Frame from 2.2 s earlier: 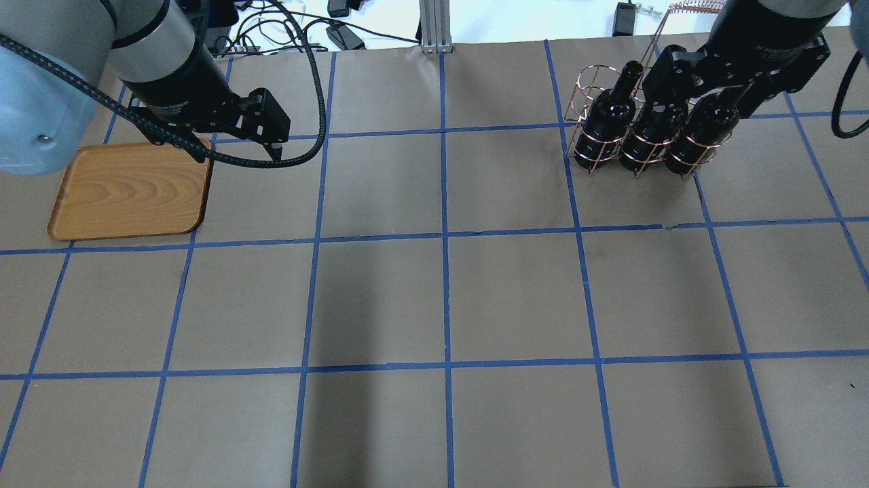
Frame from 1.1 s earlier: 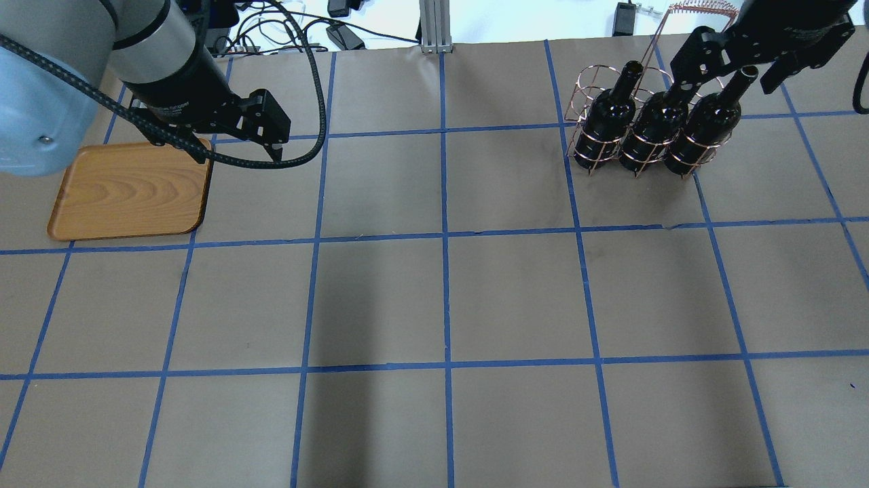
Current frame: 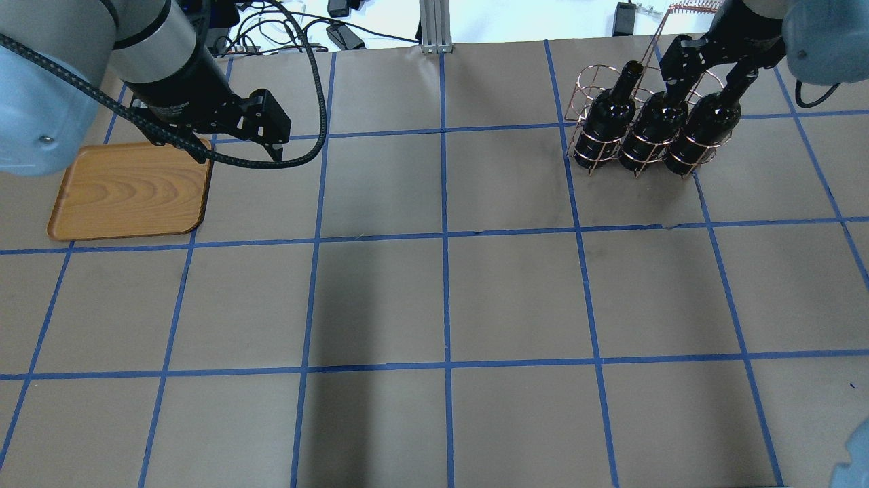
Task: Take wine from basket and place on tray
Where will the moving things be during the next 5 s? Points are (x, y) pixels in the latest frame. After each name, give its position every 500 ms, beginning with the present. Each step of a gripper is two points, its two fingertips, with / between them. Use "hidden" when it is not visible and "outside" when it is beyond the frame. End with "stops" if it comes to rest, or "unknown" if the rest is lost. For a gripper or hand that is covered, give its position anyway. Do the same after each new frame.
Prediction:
dark wine bottle: (659, 122) (659, 122) (659, 122) (659, 122) (659, 119) (668, 106) (690, 107) (683, 121) (621, 138) (531, 161) (462, 196)
robot's right gripper: (676, 87)/(733, 81) (674, 83)/(723, 77) (673, 83)/(718, 78) (677, 84)/(710, 80) (678, 81)/(698, 79) (689, 64)/(710, 62) (716, 52)/(741, 48) (727, 67)/(755, 62) (640, 85)/(668, 83) (519, 112)/(545, 112) (438, 157)/(461, 157)

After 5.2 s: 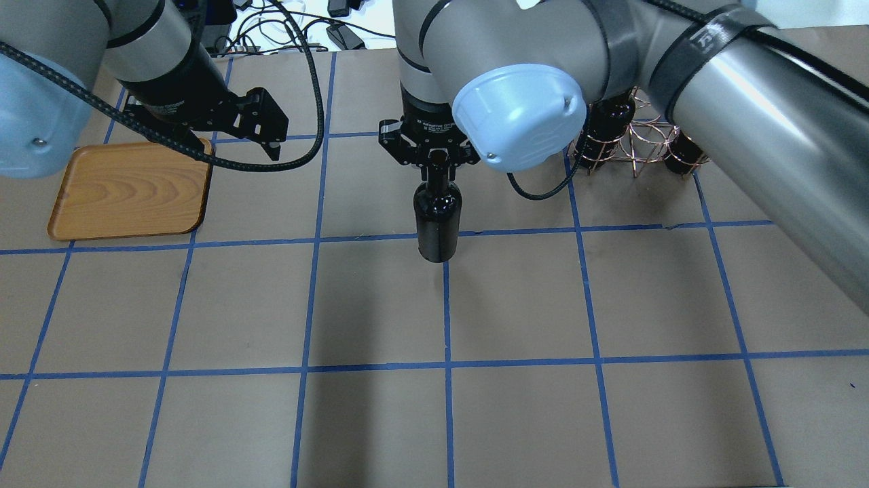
dark wine bottle: (437, 209) (425, 232) (421, 242) stops
robot's left gripper: (203, 154)/(273, 154) (200, 154)/(270, 153) (190, 151)/(262, 152) (187, 149)/(259, 152) (189, 149)/(260, 151) (190, 149)/(261, 151) (189, 149)/(260, 151) (189, 150)/(261, 151) (203, 158)/(275, 150) (268, 176)/(341, 167) (357, 198)/(427, 190)
robot's right gripper: (429, 172)/(451, 173) (413, 200)/(435, 200) (417, 207)/(438, 206) (416, 205)/(438, 205) (416, 207)/(437, 207) (414, 208)/(436, 209) (411, 209)/(434, 210) (395, 197)/(450, 199) (426, 165)/(493, 164) (535, 117)/(605, 116) (619, 107)/(693, 108)

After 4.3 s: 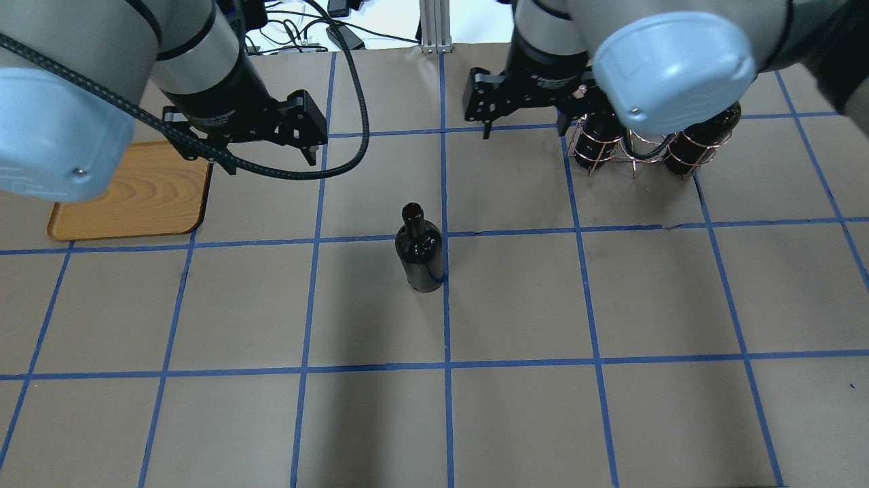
dark wine bottle: (421, 248) (421, 248) (421, 248) (421, 248) (421, 247) (422, 238) (408, 223) (321, 186) (175, 158) (115, 159) (77, 155)
robot's left gripper: (240, 168)/(313, 159) (331, 192)/(402, 184) (380, 215)/(445, 205) (389, 230)/(449, 219) (402, 236)/(436, 230) (408, 227)/(429, 223) (400, 216)/(422, 214) (309, 173)/(332, 171) (134, 131)/(157, 129) (36, 145)/(58, 142) (23, 132)/(44, 130)
robot's right gripper: (494, 129)/(562, 128) (604, 108)/(678, 109) (621, 111)/(695, 112) (620, 116)/(694, 116) (619, 117)/(693, 117) (619, 118)/(692, 117) (618, 118)/(692, 118) stops

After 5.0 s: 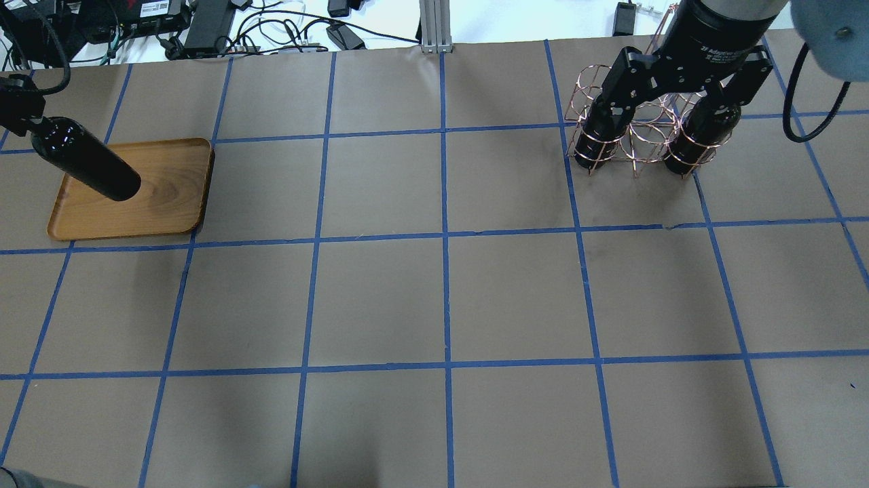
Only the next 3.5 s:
dark wine bottle: (76, 153) (78, 144) (82, 148) (85, 155) (88, 162) stops
robot's left gripper: (23, 130)/(44, 129) (27, 121)/(47, 120) (37, 122)/(56, 121) (39, 134)/(58, 133) (39, 140)/(59, 139) (15, 141)/(57, 138) (6, 118)/(57, 115) (119, 93)/(175, 87)

